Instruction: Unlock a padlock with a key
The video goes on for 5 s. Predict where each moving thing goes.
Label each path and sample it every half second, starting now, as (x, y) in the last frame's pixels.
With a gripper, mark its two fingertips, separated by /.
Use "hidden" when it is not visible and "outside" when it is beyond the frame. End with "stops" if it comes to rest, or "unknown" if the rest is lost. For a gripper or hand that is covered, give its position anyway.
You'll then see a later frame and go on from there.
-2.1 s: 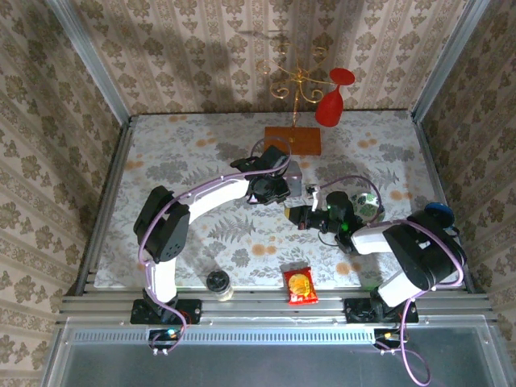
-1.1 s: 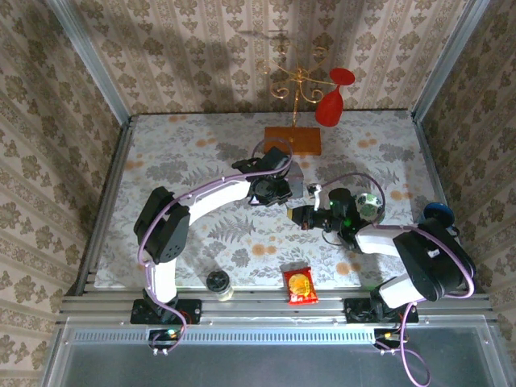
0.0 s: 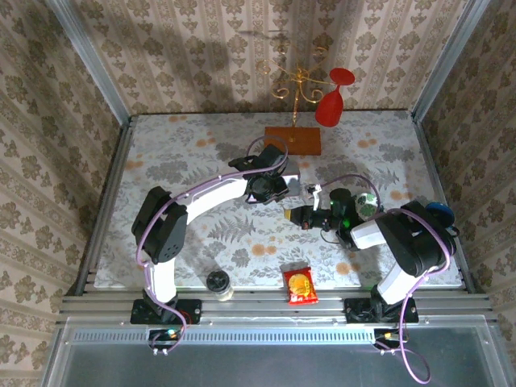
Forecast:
lavender tin box: (273, 181) (273, 181) (273, 181) (273, 181) (273, 180) (272, 179) (272, 178) (270, 177) (267, 175) (263, 173) (260, 172)
small silver key: (283, 207) (283, 206) (283, 205) (284, 204) (283, 203) (282, 201) (281, 199) (281, 197) (278, 193) (274, 189) (270, 185)
robot's left gripper: (276, 195)/(283, 191) (276, 195)/(284, 191) (276, 195)/(283, 190) (277, 195)/(284, 190) (277, 195)/(284, 190) (278, 195)/(285, 191) (277, 193)/(284, 189) (277, 190)/(283, 185) (274, 187)/(281, 183) (268, 181)/(274, 177) (266, 178)/(272, 173)
robot's right gripper: (286, 213)/(286, 213) (286, 211)/(286, 211) (286, 209)/(287, 209) (286, 208)/(286, 208) (284, 208)/(284, 208) (284, 205)/(284, 205) (282, 201)/(282, 201) (282, 197)/(282, 197) (279, 194)/(279, 194) (272, 188)/(272, 188) (269, 185)/(269, 186)

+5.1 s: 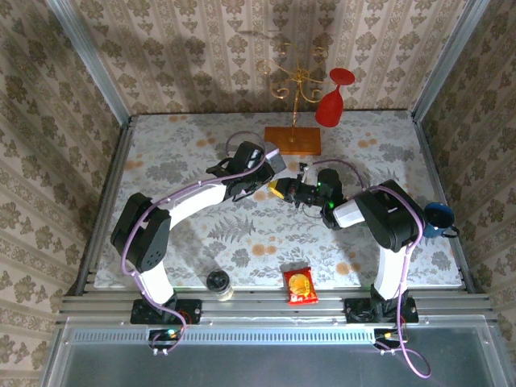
lavender tin box: (260, 172) (258, 172) (256, 173) (258, 175) (261, 179) (265, 183) stops
robot's left gripper: (266, 177)/(272, 172) (264, 177)/(270, 172) (264, 177)/(270, 172) (266, 181)/(272, 176) (273, 193)/(279, 188) (275, 212)/(281, 208) (275, 215)/(282, 212) (267, 215)/(275, 213) (253, 217)/(270, 215) (247, 197)/(277, 195) (226, 185)/(255, 180)
robot's right gripper: (269, 185)/(269, 185) (268, 184)/(268, 185) (269, 182)/(269, 184) (271, 186)/(272, 194) (286, 188)/(293, 197) (298, 189)/(310, 195) (288, 202)/(297, 204) (281, 202)/(289, 204) (276, 204)/(282, 205) (275, 213)/(280, 215) (272, 213)/(276, 215)

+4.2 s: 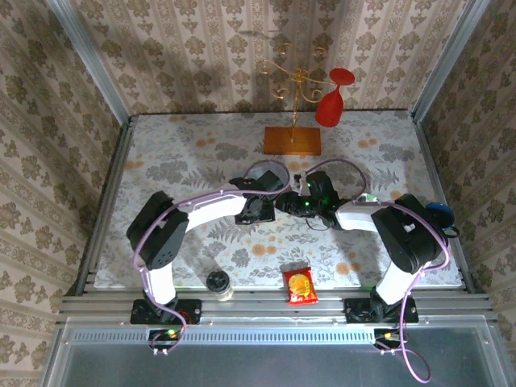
small black padlock: hidden hidden hidden (260, 215) (260, 215) (260, 214) (259, 214) (261, 214) (264, 212) (267, 211) (271, 210)
small silver key: hidden hidden hidden (268, 210) (267, 210) (266, 210) (266, 210) (268, 209) (271, 208) (274, 207) (278, 207)
robot's left gripper: (247, 216)/(268, 214) (237, 187)/(266, 183) (224, 183)/(252, 178) stops
robot's right gripper: (275, 204)/(281, 206) (273, 212)/(277, 214) (271, 213)/(275, 215) (269, 211)/(272, 214) (267, 210)/(270, 212) (268, 210)/(268, 210) (268, 210)/(268, 210) (269, 209)/(270, 209) (272, 208)/(272, 208) (277, 206)/(277, 206) (280, 205)/(280, 205)

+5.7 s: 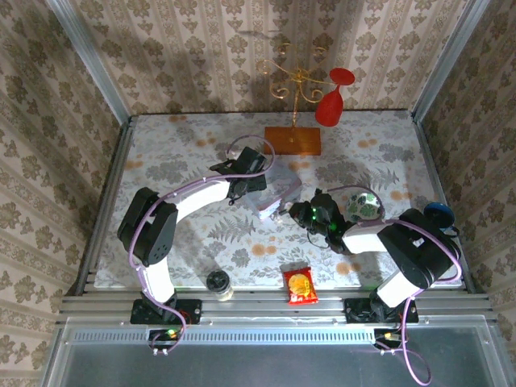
lavender tin box: (272, 191) (272, 191) (272, 190) (270, 189) (269, 188) (267, 187) (262, 186) stops
small black padlock: (283, 211) (290, 210) (298, 210) hidden hidden hidden hidden hidden (298, 209) stops
small silver key: (289, 209) (297, 209) (306, 210) hidden hidden hidden hidden hidden (307, 205) stops
robot's left gripper: (229, 184)/(257, 178) (229, 184)/(257, 178) (229, 184)/(257, 178) (228, 184)/(255, 178) (210, 195)/(239, 190) (196, 203)/(224, 195) (192, 201)/(220, 192) (160, 198)/(188, 184) (131, 205)/(161, 193) (136, 197)/(165, 189) (152, 191)/(180, 188)
robot's right gripper: (292, 209)/(292, 209) (297, 204)/(298, 204) (307, 212)/(307, 212) (321, 222)/(321, 222) (310, 203)/(313, 204) (276, 210)/(279, 210) (256, 204)/(259, 203) (279, 205)/(286, 204) (343, 188)/(373, 194) (353, 179)/(384, 182) (360, 175)/(391, 179)

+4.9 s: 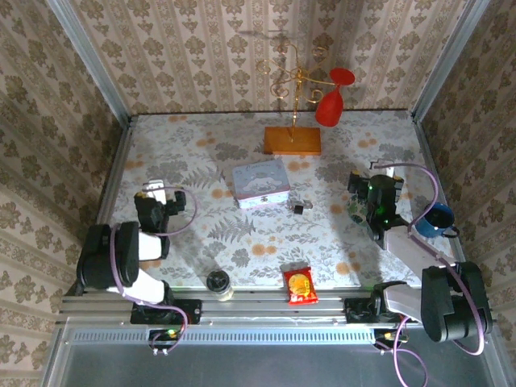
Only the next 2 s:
robot's left gripper: (148, 190)/(176, 186) (157, 178)/(185, 179) stops
robot's right gripper: (360, 173)/(391, 177) (352, 179)/(380, 182) (351, 180)/(379, 183) (344, 179)/(371, 179) (343, 180)/(371, 179)

